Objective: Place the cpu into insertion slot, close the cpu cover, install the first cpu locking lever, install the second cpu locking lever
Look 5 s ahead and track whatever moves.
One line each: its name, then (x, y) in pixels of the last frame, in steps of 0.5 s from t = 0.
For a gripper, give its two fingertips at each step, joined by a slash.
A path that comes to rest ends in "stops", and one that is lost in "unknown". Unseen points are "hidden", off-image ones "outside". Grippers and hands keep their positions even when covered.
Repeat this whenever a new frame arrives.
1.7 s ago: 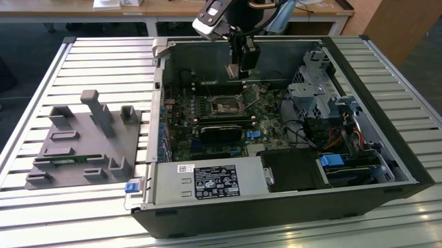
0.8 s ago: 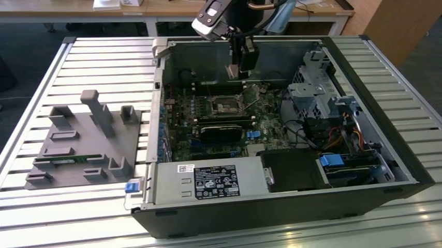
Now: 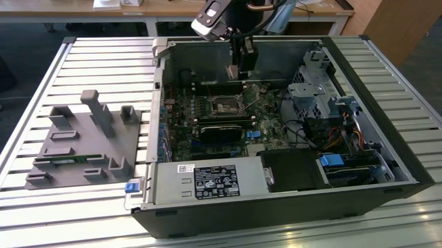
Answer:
silver square CPU: (235, 71) (235, 72) (235, 73) (235, 74) (235, 76) (234, 78) (234, 80) (233, 82) (233, 84) (233, 86) (232, 88)
gripper: (241, 86)/(237, 73) (241, 87)/(237, 74) (240, 88)/(237, 75) (240, 89)/(237, 76) (240, 90)/(237, 77) (239, 92)/(236, 79) (238, 95)/(235, 82) (238, 97)/(235, 84) (237, 99)/(234, 86) stops

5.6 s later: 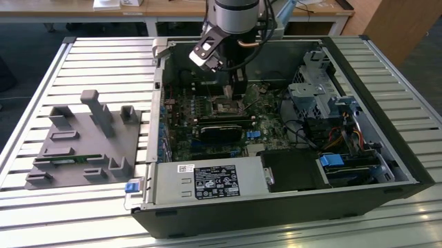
silver square CPU: (231, 91) (231, 93) (230, 95) (230, 95) (230, 96) (230, 97) (230, 97) (229, 98) stops
gripper: (236, 104)/(233, 91) (235, 106)/(232, 94) (234, 107)/(232, 95) (234, 108)/(231, 96) (234, 109)/(231, 96) (233, 109)/(231, 97) (233, 110)/(231, 98) stops

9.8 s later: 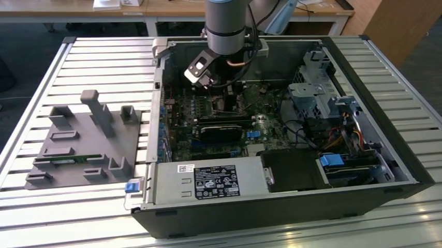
gripper: (228, 114)/(226, 100) (228, 112)/(226, 103) (227, 109)/(226, 105) (227, 107)/(227, 106) (227, 106)/(227, 106) (227, 106)/(227, 106) (227, 105)/(227, 105) (227, 104)/(227, 104) stops

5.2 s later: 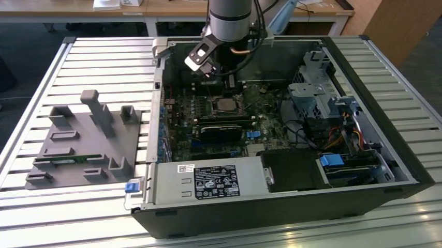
gripper: (227, 101)/(227, 101) (228, 103)/(228, 103) (231, 103)/(231, 102) (232, 100)/(232, 100) (232, 97)/(232, 97) (238, 97)/(238, 97) (240, 95)/(240, 95) (242, 94)/(242, 94) (248, 93)/(248, 93) (251, 93)/(251, 93) (253, 93)/(253, 93)

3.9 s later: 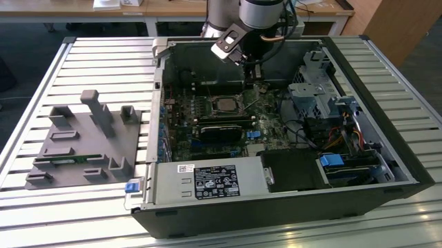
gripper: (247, 93)/(247, 93) (250, 93)/(250, 93) (253, 93)/(253, 93) (254, 93)/(254, 93) (256, 93)/(256, 93) (257, 93)/(257, 93) (260, 93)/(260, 93) (262, 93)/(262, 93) stops

